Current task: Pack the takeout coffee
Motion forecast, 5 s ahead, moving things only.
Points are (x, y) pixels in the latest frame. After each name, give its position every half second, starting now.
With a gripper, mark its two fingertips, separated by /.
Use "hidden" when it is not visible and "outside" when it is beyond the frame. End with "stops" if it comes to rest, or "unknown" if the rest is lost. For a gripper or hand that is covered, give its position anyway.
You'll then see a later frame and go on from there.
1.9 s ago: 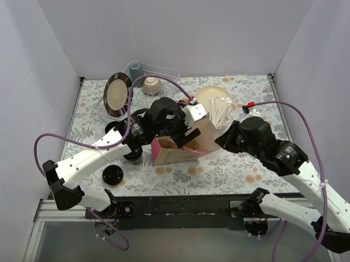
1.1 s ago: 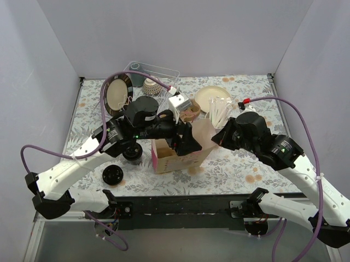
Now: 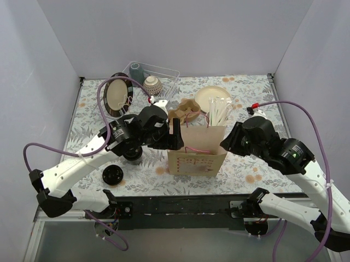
paper bag with pink handles: (197, 151) (198, 150) (202, 148) (201, 151) (200, 154) (201, 154) (203, 154) (203, 156) (205, 159) (205, 155) (201, 143)
robot's left gripper: (166, 143)/(183, 143) (170, 135)/(183, 138) (166, 124)/(185, 128) (159, 124)/(174, 133) (167, 132)/(184, 140) (166, 113)/(186, 119) (171, 130)/(189, 136) (176, 136)/(194, 140) (175, 143)/(192, 147) (170, 119)/(193, 123) (132, 115)/(154, 106)
robot's right gripper: (221, 143)/(226, 145) (222, 131)/(227, 132) (226, 133)/(226, 133) (226, 143)/(226, 143) (223, 153)/(223, 153) (227, 150)/(227, 150) (230, 142)/(230, 142) (225, 143)/(230, 142) (231, 150)/(240, 148) (230, 140)/(235, 140) (224, 132)/(237, 131)

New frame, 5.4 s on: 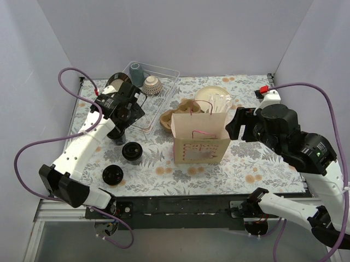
dark coffee cup with black lid: (132, 153) (132, 153) (132, 153) (132, 153) (133, 153) (135, 151) (138, 151) (140, 155) (143, 159) (160, 175) (163, 177)
robot's left gripper: (119, 130)/(137, 117) (110, 143)/(124, 126) (117, 148)/(129, 135) (123, 151)/(134, 139) (122, 153)/(134, 141) (123, 146)/(136, 133) (127, 151)/(140, 140) (129, 151)/(141, 142) (133, 159)/(147, 150) (152, 173)/(167, 168) (151, 171)/(173, 164)
robot's right gripper: (227, 126)/(245, 125) (211, 115)/(227, 110) (222, 123)/(236, 118) (221, 125)/(235, 122) (221, 124)/(235, 121) (220, 125)/(234, 122) (220, 125)/(233, 123) (222, 126)/(235, 125) (223, 128)/(236, 126) (229, 132)/(241, 130) (233, 139)/(251, 135)

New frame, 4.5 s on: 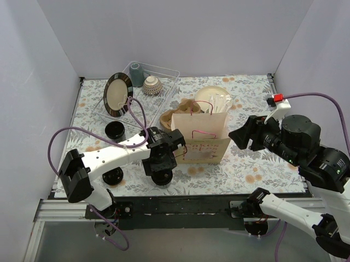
dark coffee cup with black lid: (162, 177) (163, 177) (163, 177) (163, 177) (163, 177) (163, 177) (163, 177) (163, 177) (163, 178) (165, 178) (170, 179)
robot's left gripper: (153, 174)/(168, 169) (151, 169)/(173, 162) (130, 136)/(145, 119) (115, 122)/(128, 105) (107, 133)/(121, 115) (110, 145)/(124, 127) (110, 148)/(124, 131) (110, 149)/(124, 132) (109, 149)/(123, 132) (108, 149)/(122, 131) (114, 131)/(127, 116)
robot's right gripper: (229, 132)/(242, 130) (233, 140)/(251, 135) (221, 123)/(236, 112) (170, 141)/(182, 124) (162, 173)/(171, 155) (159, 179)/(167, 165) (157, 181)/(166, 167) (157, 183)/(167, 168) (158, 182)/(167, 169) (158, 183)/(168, 169) (161, 182)/(171, 169)

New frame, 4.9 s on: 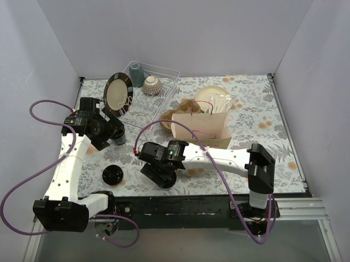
paper bag with pink handles: (201, 139) (201, 139) (201, 139) (201, 139) (201, 139) (193, 141) (186, 143) (184, 144) (183, 147) (180, 150) (178, 154)
dark coffee cup with black lid: (166, 178) (180, 181) (189, 180) (174, 153) (178, 117) hidden hidden hidden hidden hidden hidden
robot's left gripper: (109, 144)/(123, 129) (144, 119)/(157, 107) (168, 122)/(182, 113) (164, 124)/(177, 117) (168, 124)/(175, 120) (168, 123)/(169, 122) (155, 129)/(161, 128) (157, 131)/(164, 129) (160, 127)/(161, 127) (155, 140)/(156, 140) (151, 139)/(152, 139)
robot's right gripper: (160, 182)/(169, 169) (177, 184)/(187, 171) (185, 180)/(197, 168) (173, 156)/(186, 142) (177, 125)/(193, 112) (189, 113)/(207, 101) (189, 136)/(203, 122) (186, 139)/(198, 123) (188, 151)/(197, 134) (187, 158)/(193, 140) (182, 160)/(184, 142)

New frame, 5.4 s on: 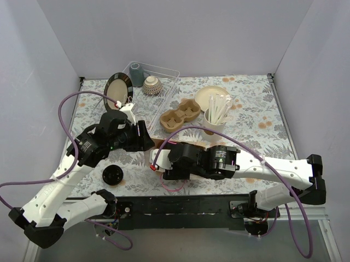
paper bag with pink handles: (176, 158) (175, 157) (173, 157) (173, 159) (172, 159) (171, 158) (170, 157) (170, 156) (170, 155) (170, 154) (173, 160)
robot's left gripper: (145, 144)/(154, 143) (149, 153)/(153, 153) (150, 154)/(151, 154) (146, 158)/(155, 159) (146, 164)/(150, 163) (145, 163)/(146, 163) (143, 161)/(144, 161) (143, 152)/(144, 152) (143, 151)/(145, 151) (145, 155)/(146, 155) (141, 152)/(154, 152)
robot's right gripper: (175, 168)/(177, 150) (174, 168)/(177, 150) (182, 168)/(184, 151) (182, 165)/(183, 148) (178, 167)/(180, 151) (179, 167)/(180, 151) (181, 164)/(182, 148) (180, 166)/(182, 150) (181, 163)/(184, 147) (182, 159)/(184, 143) (185, 165)/(186, 149)

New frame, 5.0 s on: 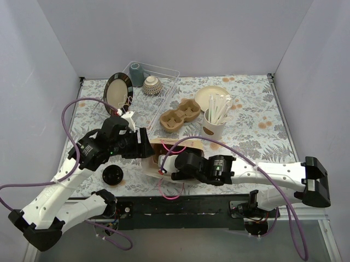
robot's left gripper: (141, 152)/(154, 152) (149, 154)/(151, 154) (148, 159)/(149, 159) stops
robot's right gripper: (185, 165)/(186, 149) (187, 167)/(189, 151) (189, 164)/(189, 148) (189, 163)/(189, 148) (187, 164)/(187, 149) (187, 165)/(187, 150) (185, 161)/(187, 145) (181, 166)/(182, 150) (179, 171)/(178, 154) (179, 163)/(180, 148) (182, 160)/(182, 145)

